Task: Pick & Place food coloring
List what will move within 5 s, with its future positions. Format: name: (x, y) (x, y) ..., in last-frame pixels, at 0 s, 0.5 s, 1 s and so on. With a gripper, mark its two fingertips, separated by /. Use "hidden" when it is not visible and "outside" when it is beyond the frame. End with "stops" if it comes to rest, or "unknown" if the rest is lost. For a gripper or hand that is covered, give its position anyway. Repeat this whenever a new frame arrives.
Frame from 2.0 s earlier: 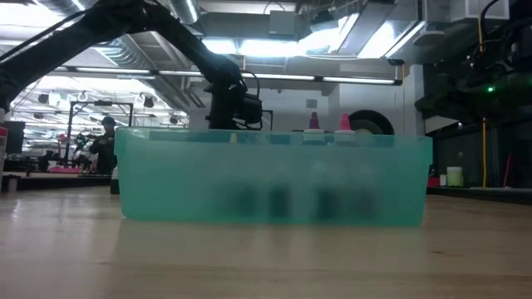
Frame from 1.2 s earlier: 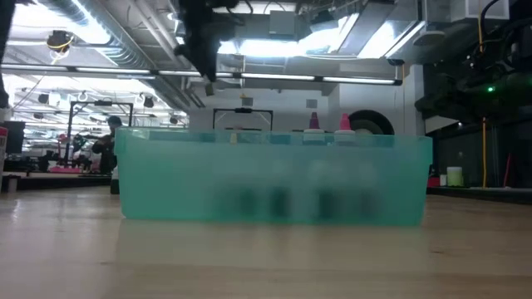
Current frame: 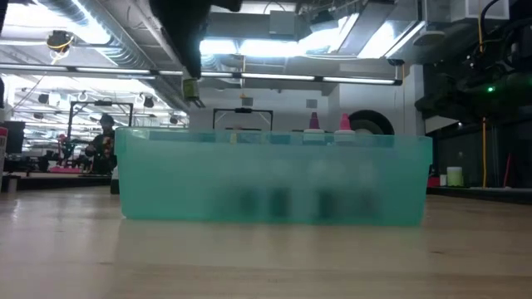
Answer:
green food coloring bottle: (190, 84) (180, 107) (192, 145) (207, 180) (210, 188) stops
robot's left gripper: (196, 79)/(196, 78) (189, 100)/(190, 98) (192, 142)/(193, 142) (214, 176)/(215, 177) (216, 181)/(218, 184) (239, 137)/(250, 135) (236, 93)/(258, 83) (197, 92)/(215, 88) (180, 106)/(200, 106) (171, 136)/(195, 139) (152, 156)/(179, 161)

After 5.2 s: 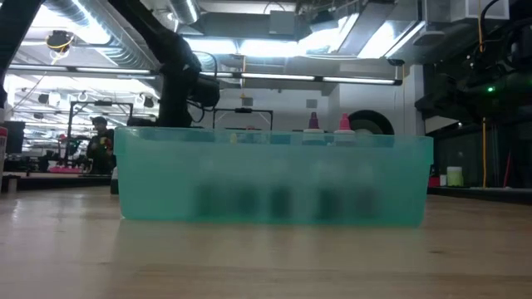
white-labeled food coloring bottle: hidden hidden hidden hidden hidden hidden hidden (167, 91) (207, 88) (202, 124) (201, 163)
robot's left gripper: (152, 161)/(179, 166) (152, 174)/(180, 177) (156, 173)/(174, 176) (158, 180)/(169, 181) (161, 180)/(168, 181) (174, 158)/(179, 159) (168, 116)/(173, 115) (165, 95)/(167, 93) (216, 91)/(219, 88) (204, 122)/(209, 120) (207, 166)/(212, 166)

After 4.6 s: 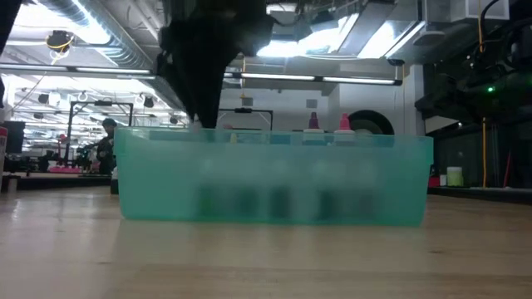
white-labeled food coloring bottle: (199, 133) (202, 170) (203, 190) stops
robot's left gripper: (204, 131)/(208, 130) (208, 171)/(212, 171) (212, 181)/(218, 182) (211, 181)/(219, 183) (226, 127)/(240, 123) (221, 88)/(240, 76) (203, 100)/(225, 97) (199, 127)/(221, 130) (199, 150)/(222, 152) (189, 165)/(213, 168) (190, 175)/(209, 178)

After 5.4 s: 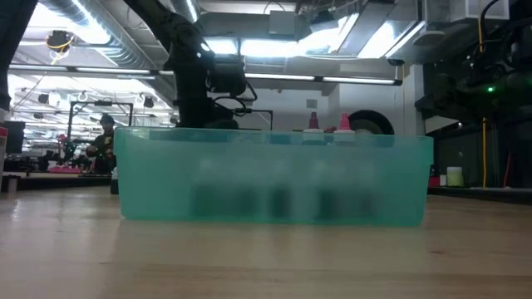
blue food coloring bottle: hidden hidden hidden hidden hidden hidden (151, 89) (156, 108) (164, 139) (174, 169) (186, 189)
robot's left gripper: (192, 172)/(211, 174) (198, 165)/(215, 166) (196, 171)/(206, 172) (199, 176)/(205, 175) (200, 176)/(202, 176) (194, 152)/(196, 152) (157, 99)/(158, 97) (158, 79)/(157, 77) (178, 100)/(178, 97) (182, 158)/(183, 159) (189, 172)/(191, 173)

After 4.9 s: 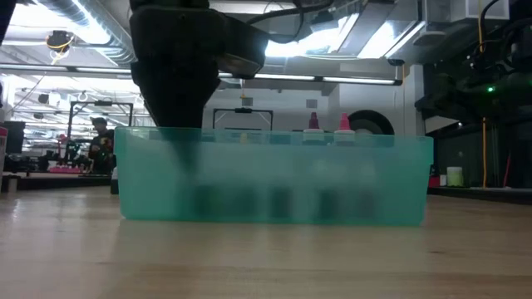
black food coloring bottle: (117, 177) (117, 177) (117, 177) (117, 177) (117, 177) (117, 177) (117, 177) (126, 150) (137, 116) (148, 81) (201, 82)
robot's left gripper: (190, 172)/(191, 173) (197, 158)/(202, 158) (198, 103)/(217, 93) (141, 127)/(165, 124) (112, 151)/(139, 154) (107, 173)/(134, 178) (108, 176)/(127, 179) (123, 172)/(128, 173) (141, 126)/(145, 126) (149, 80)/(150, 76) (198, 79)/(198, 75)

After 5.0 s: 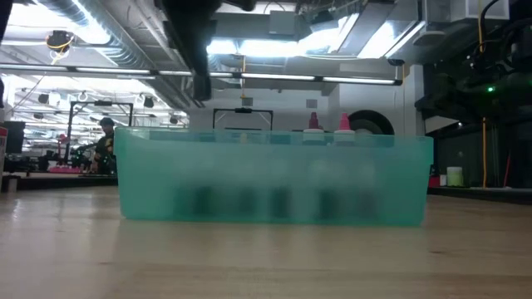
black food coloring bottle: (201, 82) (235, 106) (281, 146) (264, 184) (260, 191) stops
robot's left gripper: (198, 79)/(198, 75) (232, 103)/(233, 99) (278, 132)/(281, 130) (271, 178)/(273, 179) (267, 181)/(273, 182) (271, 147)/(282, 146) (266, 82)/(285, 70) (241, 109)/(262, 107) (239, 140)/(260, 140) (237, 154)/(255, 156) (242, 153)/(250, 154)

